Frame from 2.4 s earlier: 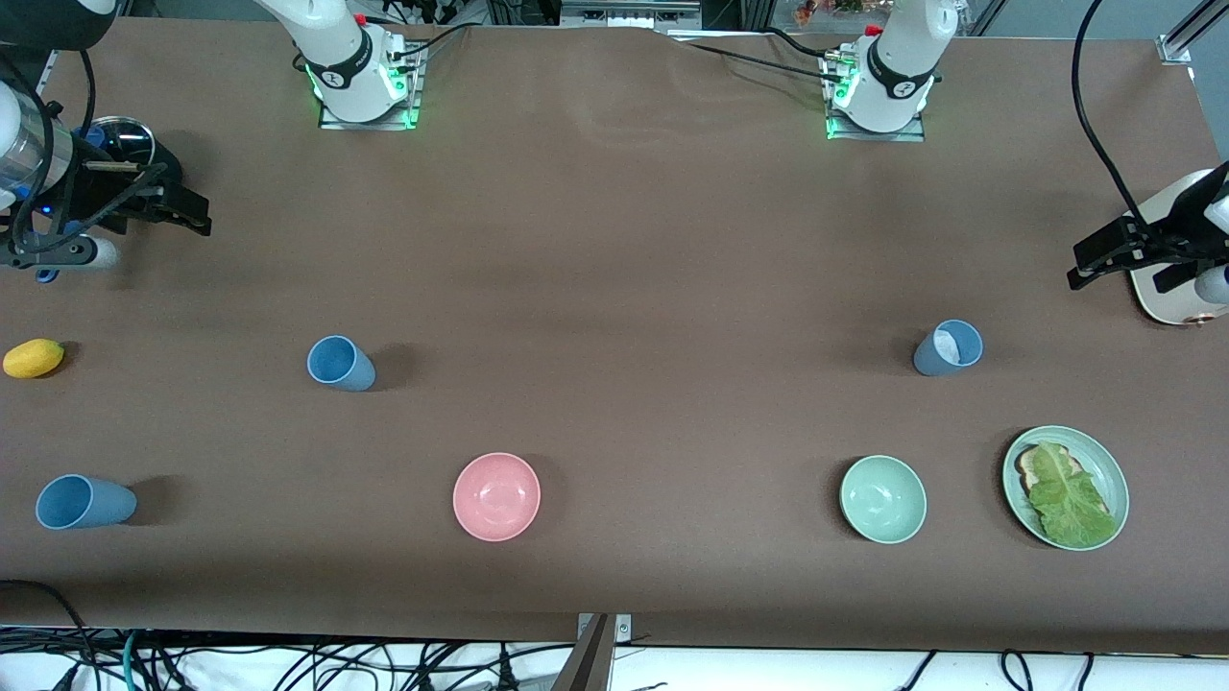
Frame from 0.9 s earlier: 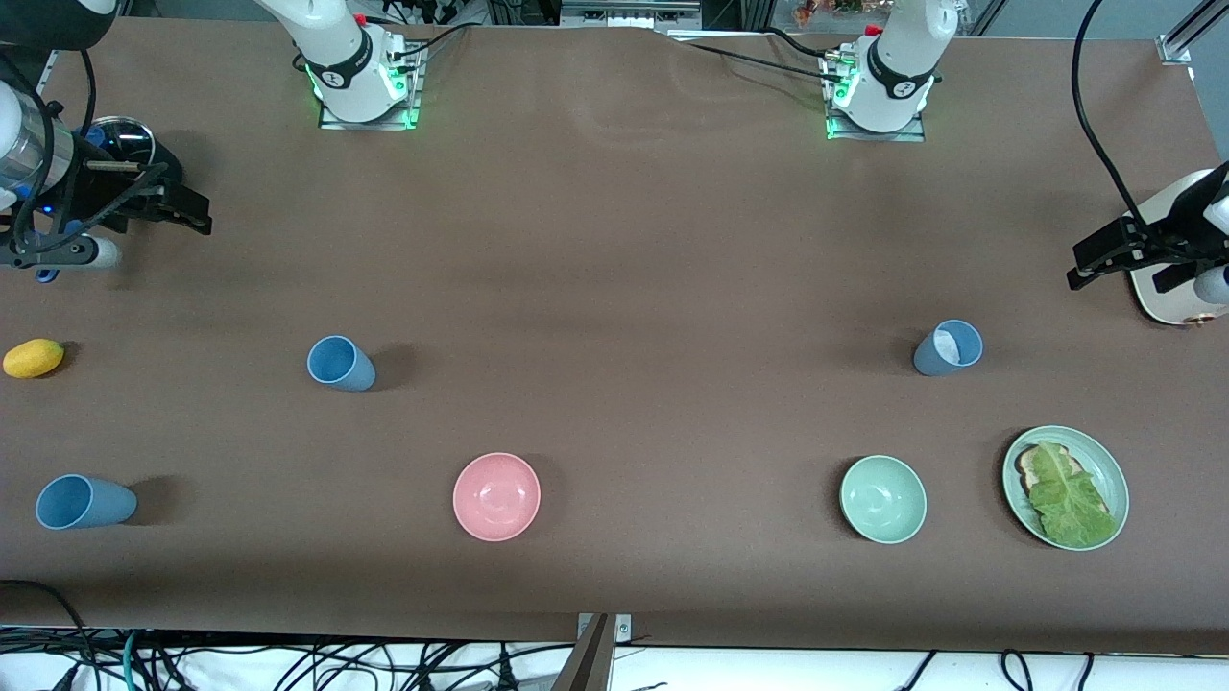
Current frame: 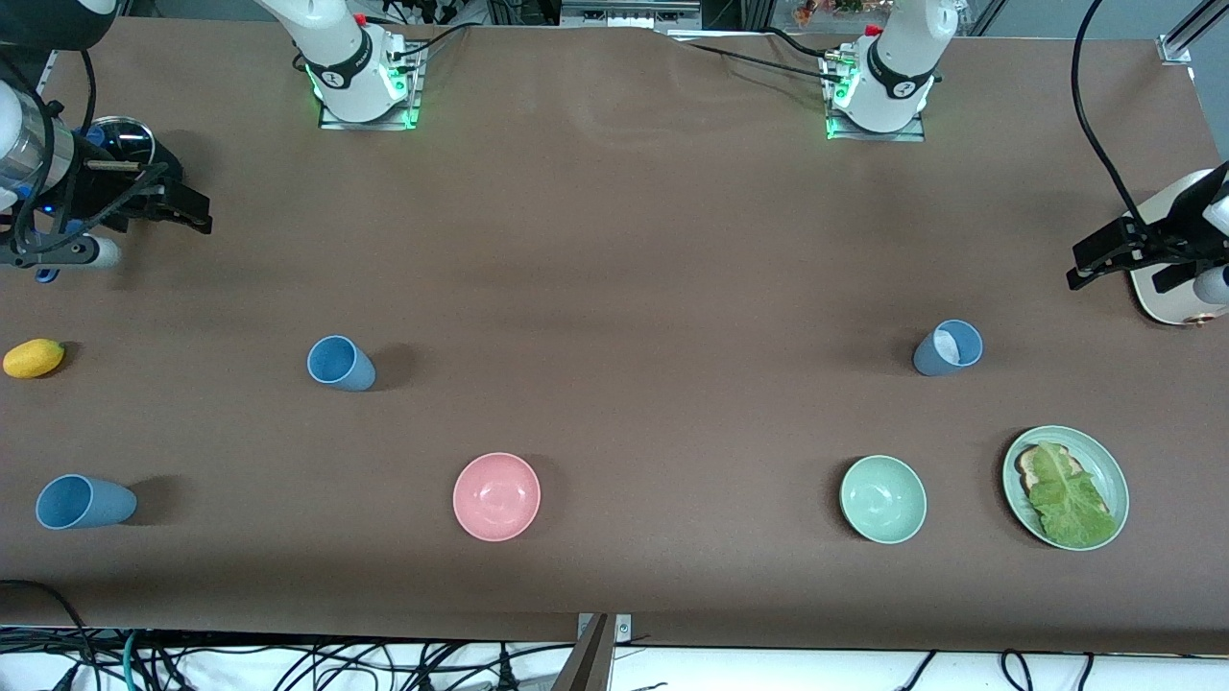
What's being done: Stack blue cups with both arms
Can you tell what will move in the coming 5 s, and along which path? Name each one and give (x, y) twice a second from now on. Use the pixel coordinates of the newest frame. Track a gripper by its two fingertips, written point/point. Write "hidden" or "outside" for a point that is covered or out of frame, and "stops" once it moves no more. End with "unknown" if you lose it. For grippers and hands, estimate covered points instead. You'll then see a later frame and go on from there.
robot's left gripper: (1073, 281)/(1153, 284) (1073, 281)/(1153, 284) (1072, 281)/(1152, 284) (1072, 281)/(1152, 284) (1072, 281)/(1152, 284) (1072, 281)/(1152, 284) (1065, 288)/(1143, 290) (1056, 295)/(1132, 298) (1004, 339)/(1070, 340) (938, 368)/(993, 364) (909, 353)/(960, 346)
robot's right gripper: (129, 226)/(206, 227) (130, 224)/(206, 226) (130, 224)/(206, 226) (130, 224)/(206, 226) (130, 224)/(206, 226) (130, 224)/(207, 226) (130, 224)/(206, 226) (129, 224)/(206, 226) (126, 224)/(202, 227) (112, 232)/(186, 239) (136, 261)/(206, 267)

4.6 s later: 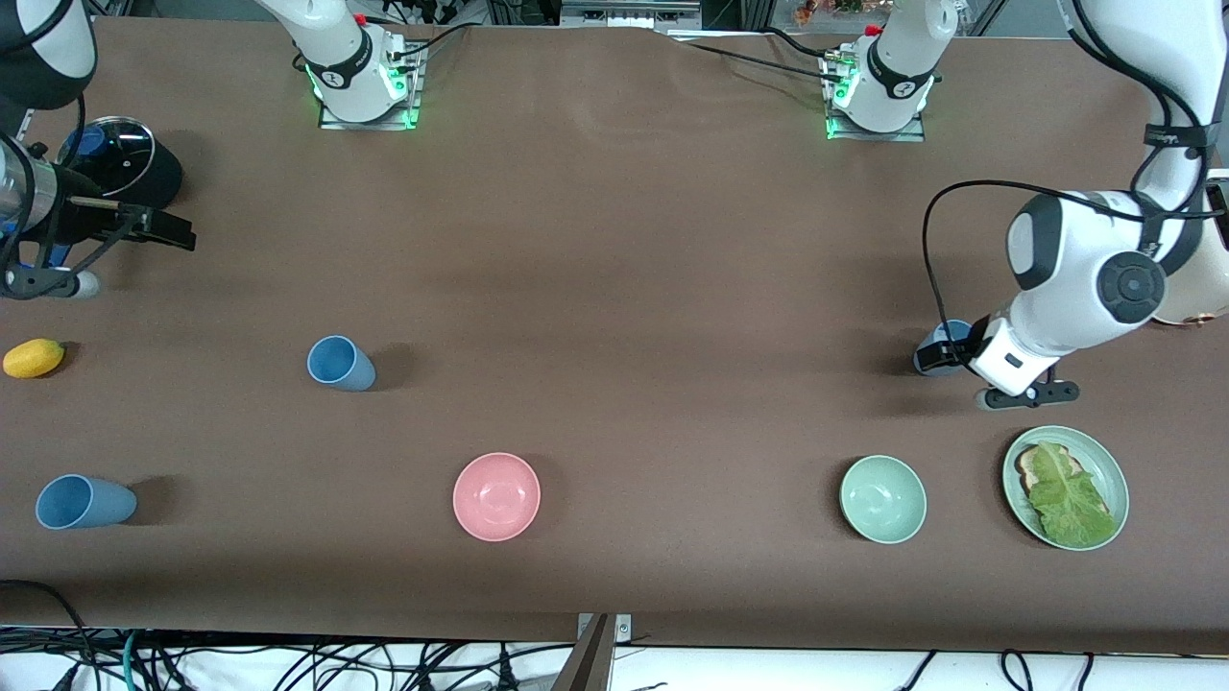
blue cup with pale interior: (949, 347) (949, 347) (948, 347) (945, 347) hidden hidden hidden hidden (657, 319) stops
blue cup: (340, 363) (340, 363) (340, 363) (340, 363) (340, 363) (340, 363) (340, 362) (342, 359) (355, 353) (423, 326) (523, 309)
robot's left gripper: (925, 365)/(979, 360) (908, 352)/(960, 344) (917, 348)/(936, 346) (928, 348)/(928, 348) (866, 346)/(866, 346) (732, 308)/(732, 308) (647, 307)/(648, 307) (636, 325)/(648, 319) (668, 343)/(714, 317) (831, 371)/(890, 349) (1020, 380)/(1078, 373)
robot's right gripper: (117, 236)/(190, 243) (146, 269)/(215, 275) (201, 317)/(264, 318) (237, 358)/(297, 355) (266, 366)/(321, 362) (283, 363)/(334, 361) (295, 362)/(330, 360) (316, 359)/(320, 359) (326, 352)/(329, 352) (393, 323)/(396, 323) (532, 269)/(535, 270)

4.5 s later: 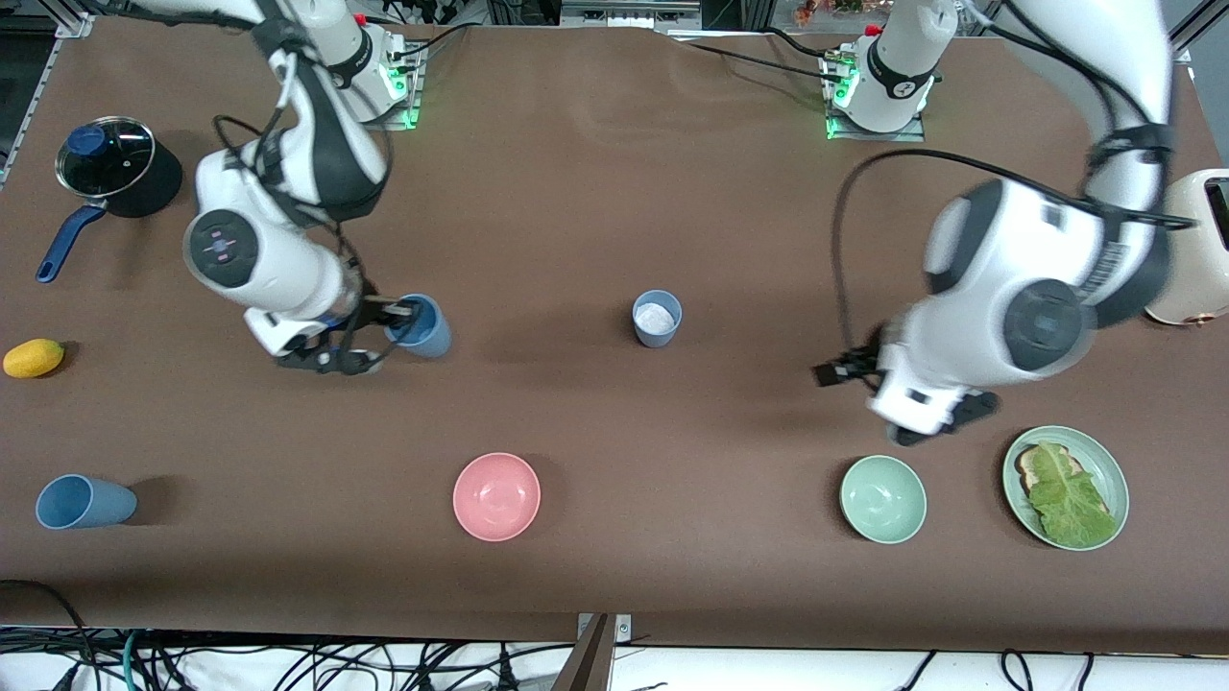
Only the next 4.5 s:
blue cup: (419, 326) (518, 310) (618, 294) (654, 297) (659, 303) stops
robot's left gripper: (821, 370)/(880, 347) (1014, 381)/(1072, 373) (1057, 345)/(1123, 344) (1056, 304)/(1132, 305) (1071, 238)/(1149, 243) (1071, 237)/(1149, 243) (1069, 228)/(1147, 235) (1069, 223)/(1147, 230) (1081, 224)/(1159, 228) (1093, 224)/(1171, 227)
robot's right gripper: (388, 324)/(391, 324) (527, 271)/(530, 271) (605, 270)/(608, 271) (642, 275)/(644, 277) (636, 281)/(639, 282) (630, 278)/(646, 287) (545, 282)/(597, 308) (349, 263)/(413, 272) (214, 218)/(286, 219) (192, 210)/(268, 208)

